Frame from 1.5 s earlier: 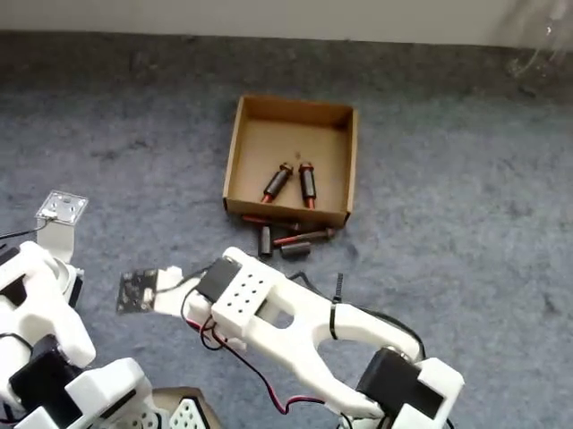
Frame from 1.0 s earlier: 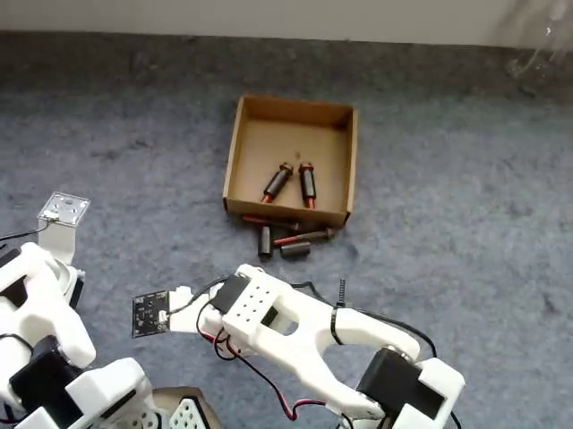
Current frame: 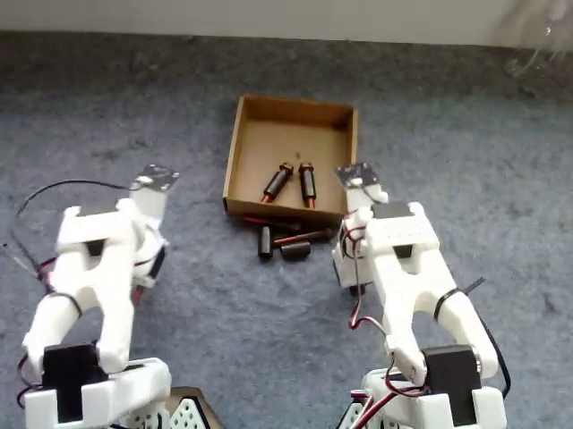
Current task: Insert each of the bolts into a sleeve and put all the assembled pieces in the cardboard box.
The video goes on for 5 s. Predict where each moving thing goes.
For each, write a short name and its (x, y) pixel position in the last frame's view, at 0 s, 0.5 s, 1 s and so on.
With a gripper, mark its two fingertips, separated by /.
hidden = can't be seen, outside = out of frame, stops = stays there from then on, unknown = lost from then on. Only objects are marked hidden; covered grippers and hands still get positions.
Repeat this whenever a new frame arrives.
red bolt: (143, 282) (159, 293) (175, 304) (180, 303) (174, 298) (170, 296) (170, 296) (170, 297) hidden hidden (174, 216)
black sleeve: (356, 283) hidden hidden hidden (357, 294) (357, 294) (357, 294) (357, 294) hidden hidden (228, 260)
left gripper: (141, 271)/(153, 276) (157, 279)/(170, 286) (172, 288)/(186, 295) (179, 286)/(192, 293) (174, 282)/(186, 287) (170, 281)/(182, 285) (170, 281)/(182, 286) (170, 281)/(182, 286) (162, 244)/(174, 247) (155, 204)/(168, 205) (165, 199)/(180, 197)
right gripper: (346, 281)/(364, 277) (347, 287)/(365, 283) (347, 293)/(366, 288) (347, 294)/(366, 290) (347, 293)/(366, 288) (347, 292)/(366, 287) (347, 292)/(366, 287) (347, 291)/(365, 286) (308, 279)/(325, 271) (259, 266)/(274, 255) (219, 263)/(233, 251)

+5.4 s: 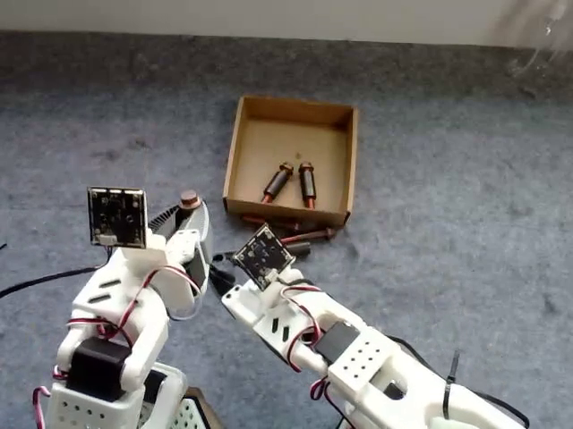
red bolt: (192, 224) (207, 236) (220, 244) (231, 248) (229, 255) (195, 243) (196, 246) (198, 248) (201, 250) (207, 253) (214, 255)
black sleeve: (220, 265) (228, 270) (234, 275) (238, 280) (239, 285) (218, 297) (218, 291) (219, 285) (219, 282) hidden hidden
left gripper: (183, 206)/(200, 203) (198, 215)/(215, 213) (211, 222)/(228, 222) (221, 225)/(240, 227) (219, 232)/(238, 234) (185, 221)/(204, 220) (186, 223)/(205, 223) (186, 225)/(207, 226) (189, 226)/(210, 228) (194, 229)/(216, 231) (202, 231)/(223, 234)
right gripper: (211, 267)/(226, 254) (220, 273)/(233, 259) (226, 278)/(239, 265) (230, 283)/(244, 270) (231, 290)/(244, 276) (209, 302)/(223, 286) (209, 296)/(223, 280) (210, 290)/(222, 273) (210, 287)/(221, 270) (210, 286)/(222, 269) (214, 280)/(226, 264)

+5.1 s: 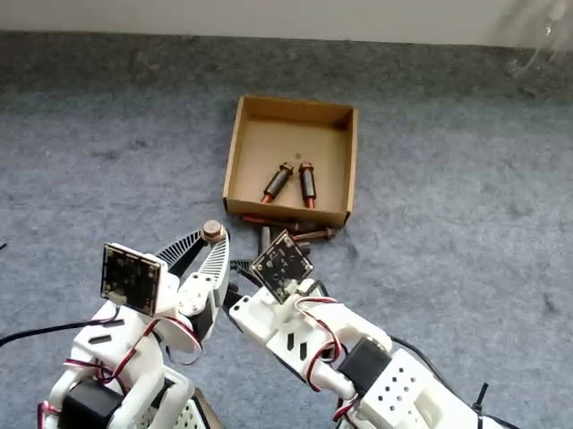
cardboard box: (291, 161) (291, 161) (291, 161) (291, 161) (291, 161) (291, 161) (291, 161) (305, 163) stops
red bolt: (215, 256) (218, 252) (240, 232) (275, 200) (296, 181) hidden (323, 185) (329, 188) (325, 186) stops
black sleeve: hidden hidden (240, 229) (275, 196) (296, 177) hidden (321, 176) (328, 179) (323, 178) stops
left gripper: (203, 231)/(225, 234) (206, 230)/(227, 231) (192, 217)/(231, 226) (197, 222)/(235, 229) (200, 224)/(238, 231) (201, 223)/(239, 231) (201, 223)/(239, 231) (201, 223)/(239, 231) (201, 224)/(240, 232) (220, 230)/(253, 239) (252, 239)/(275, 249)
right gripper: (216, 278)/(227, 262) (217, 256)/(229, 242) (235, 240)/(248, 222) (265, 201)/(285, 190) (293, 172)/(315, 166) (316, 157)/(334, 155) (312, 179)/(330, 176) (312, 182)/(338, 179) (332, 182)/(359, 179) (347, 213)/(372, 209) (357, 263)/(381, 260)

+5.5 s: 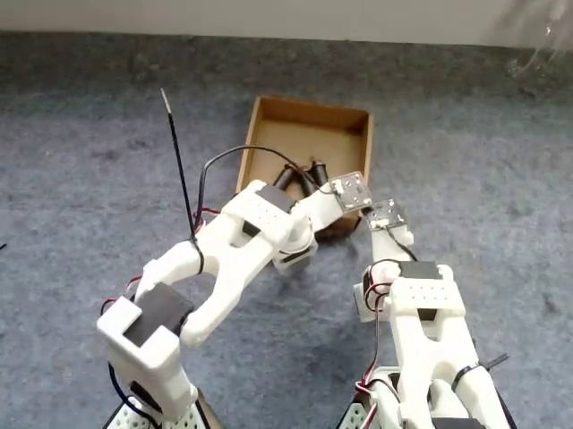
red bolt: (304, 237) (304, 237) (304, 237) (304, 237) (304, 237) hidden hidden hidden (191, 209) hidden hidden
left gripper: (283, 248)/(297, 260) (238, 250)/(254, 260) (193, 252)/(211, 259) (210, 246)/(228, 256) (243, 237)/(261, 252) (276, 234)/(289, 248) (299, 232)/(307, 242) (251, 216)/(260, 224) (182, 213)/(193, 219) (163, 250)/(175, 255) (144, 286)/(157, 290)
right gripper: (368, 314)/(389, 311) (368, 314)/(389, 311) (368, 314)/(389, 311) (368, 314)/(389, 311) (368, 314)/(389, 311) (368, 314)/(389, 311) (368, 314)/(389, 311) (368, 314)/(389, 311) (350, 305)/(372, 301) (306, 283)/(328, 276) (262, 261)/(284, 251)

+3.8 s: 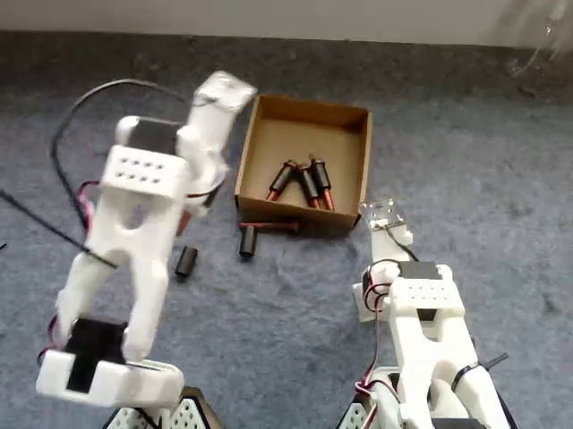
black sleeve: (248, 241) (248, 241) (248, 241) (248, 241) (269, 248) hidden hidden hidden hidden hidden hidden
red bolt: (191, 209) hidden hidden hidden hidden hidden hidden (138, 310) (138, 310) (136, 286) (134, 256)
left gripper: (189, 198)/(201, 205) (170, 235)/(182, 240) (152, 272)/(164, 276) (133, 308)/(146, 312) (133, 308)/(146, 312) (133, 308)/(146, 312) (129, 302)/(145, 306) (121, 290)/(144, 296) (131, 291)/(148, 296) (134, 270)/(147, 275) (133, 243)/(146, 248)
right gripper: (368, 314)/(389, 311) (324, 292)/(346, 286) (280, 270)/(302, 261) (235, 248)/(258, 236) (259, 252)/(277, 242) (325, 292)/(344, 286) (360, 319)/(379, 315) stops

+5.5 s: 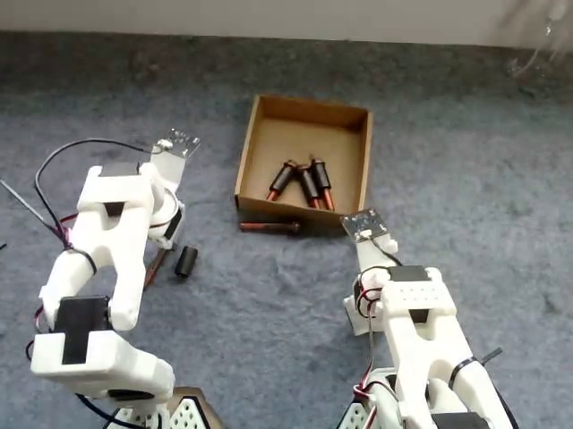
black sleeve: hidden hidden hidden hidden (370, 315) (369, 315) hidden hidden (225, 249) (212, 257) (214, 267)
red bolt: (158, 261) (157, 263) (156, 264) (153, 273) (151, 278) (150, 269) (141, 220) (141, 180) (170, 217) (185, 224) (185, 224)
left gripper: (158, 242)/(171, 248) (158, 246)/(171, 252) (156, 247)/(168, 252) (152, 256)/(164, 260) (149, 262)/(162, 265) (148, 253)/(160, 256) (135, 208)/(148, 209) (131, 170)/(147, 168) (159, 199)/(178, 194) (175, 206)/(194, 202) (175, 206)/(195, 202)
right gripper: (361, 323)/(381, 318) (361, 323)/(381, 318) (361, 323)/(381, 318) (355, 305)/(377, 300) (353, 304)/(375, 298) (346, 303)/(365, 296) (304, 278)/(320, 268) (251, 269)/(265, 255) (215, 255)/(229, 240) (204, 261)/(218, 246) (205, 270)/(220, 255)

